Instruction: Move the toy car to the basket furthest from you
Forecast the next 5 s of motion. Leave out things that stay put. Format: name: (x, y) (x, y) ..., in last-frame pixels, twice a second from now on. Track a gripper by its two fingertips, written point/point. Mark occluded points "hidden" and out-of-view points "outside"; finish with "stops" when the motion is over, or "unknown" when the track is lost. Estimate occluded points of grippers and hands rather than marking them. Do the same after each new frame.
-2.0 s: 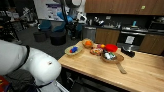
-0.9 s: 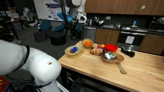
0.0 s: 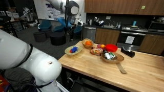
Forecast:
gripper: (70, 42)/(65, 37) (70, 46)/(66, 42) (72, 47)/(67, 43) (75, 46)/(70, 43) (76, 47)/(71, 44) (77, 49)/(73, 46) (77, 50)/(72, 46) (77, 51)/(72, 48) (78, 52)/(74, 49) (78, 52)/(75, 49) (76, 50)/(73, 47)

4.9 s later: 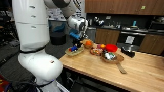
blue and red toy car: (74, 49) (72, 44) (74, 38) (77, 35) (80, 33) (84, 31) (83, 38) (80, 41) (81, 35) (86, 29) (88, 31)
gripper: (77, 50)/(73, 48) (75, 45)/(72, 43) (78, 39)/(75, 37) (82, 36)/(79, 33) (84, 35)/(82, 32) (88, 33)/(87, 29) (89, 41)/(88, 36) (83, 45)/(81, 42) (84, 36)/(82, 34) (90, 29)/(88, 27) (92, 32)/(91, 29)

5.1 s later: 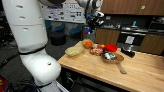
blue and red toy car: (88, 31) (82, 32) (81, 31) (81, 29) (81, 28) (82, 29) (83, 33) (89, 40) (91, 42) (88, 41) (82, 37)
gripper: (92, 33)/(90, 30) (84, 33)/(83, 31) (86, 29)/(85, 27) (86, 28)/(85, 26) (84, 29)/(83, 28) (85, 29)/(83, 27) (85, 33)/(84, 32) (91, 41)/(90, 39) (95, 44)/(93, 42) (90, 42)/(88, 40) (82, 37)/(79, 35)

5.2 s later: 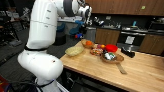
blue and red toy car: (79, 36) (82, 40) (83, 42) (80, 39) (78, 36) (81, 37) (81, 37) (82, 36) (82, 34) (81, 31) (80, 31)
gripper: (82, 37)/(80, 35) (85, 41)/(83, 39) (86, 44)/(83, 42) (81, 39)/(78, 38) (81, 37)/(78, 35) (84, 37)/(81, 36) (84, 37)/(82, 36) (85, 37)/(82, 36) (85, 34)/(82, 33) (84, 32)/(81, 31) (82, 32)/(80, 32)

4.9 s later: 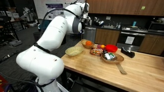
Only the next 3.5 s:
blue and red toy car: (80, 31) hidden (85, 35) (89, 41) (91, 41) (90, 41) (90, 42) (93, 43)
gripper: (82, 32)/(80, 32) (79, 32)/(78, 32) (87, 37)/(85, 37) (92, 43)/(90, 42) (93, 42)/(90, 41) (94, 41)/(90, 40) (86, 30)/(83, 28) (86, 29)/(82, 28)

